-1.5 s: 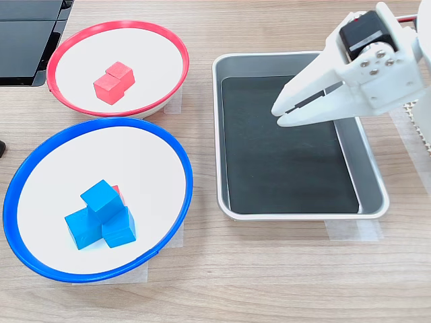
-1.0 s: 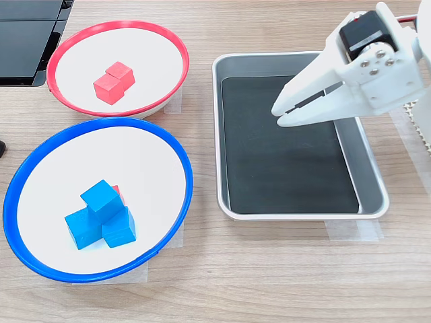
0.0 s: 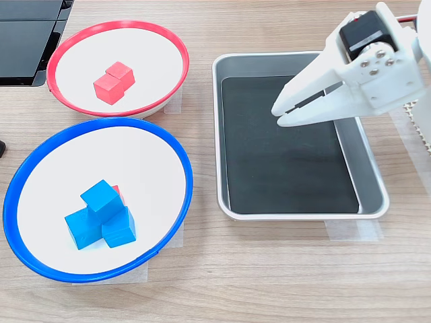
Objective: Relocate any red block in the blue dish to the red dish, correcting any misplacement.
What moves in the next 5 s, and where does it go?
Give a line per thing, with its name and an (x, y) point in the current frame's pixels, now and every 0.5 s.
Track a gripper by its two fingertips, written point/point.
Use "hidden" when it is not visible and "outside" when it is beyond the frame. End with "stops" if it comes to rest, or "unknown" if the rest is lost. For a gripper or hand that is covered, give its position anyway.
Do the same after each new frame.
blue block: (102, 201) (102, 201) (102, 201) (102, 201) (102, 201) (102, 201) (103, 201) (104, 201) (105, 202) (110, 203) (117, 203)
white robot gripper: (273, 113)/(279, 123) (252, 89)/(260, 99) (231, 65)/(241, 74) (149, 56)/(168, 68) (101, 86)/(127, 98) (94, 128)/(135, 134) (87, 154)/(137, 157) (87, 173)/(137, 174) (86, 191)/(136, 192) (88, 198)/(136, 197) (91, 201)/(136, 198)

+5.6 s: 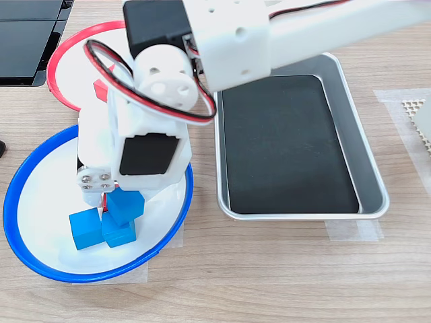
red block: (116, 200) (113, 166) (109, 132) (109, 102) (119, 88) (130, 75) (137, 83) (139, 90) (136, 88) (130, 92) (130, 92)
blue block: (125, 205) (131, 206) (137, 207) (142, 208) stops
white robot gripper: (94, 205)/(137, 200) (91, 169)/(133, 169) (87, 134)/(129, 138) (87, 104)/(127, 110) (99, 92)/(136, 93) (112, 80)/(145, 76) (121, 90)/(152, 83) (123, 97)/(154, 87) (119, 93)/(157, 79) (110, 75)/(149, 65) (132, 55)/(152, 61)

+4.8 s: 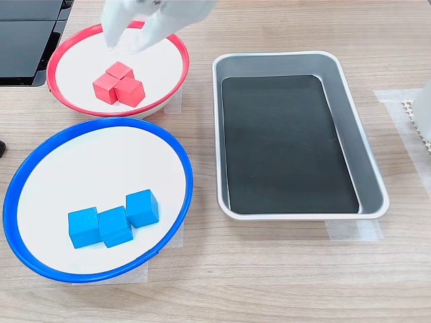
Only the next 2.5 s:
white robot gripper: (111, 47)/(133, 52) (163, 68)/(180, 74) (215, 88)/(226, 96) (267, 108)/(272, 118) (271, 111)/(276, 121) (273, 113)/(279, 123)

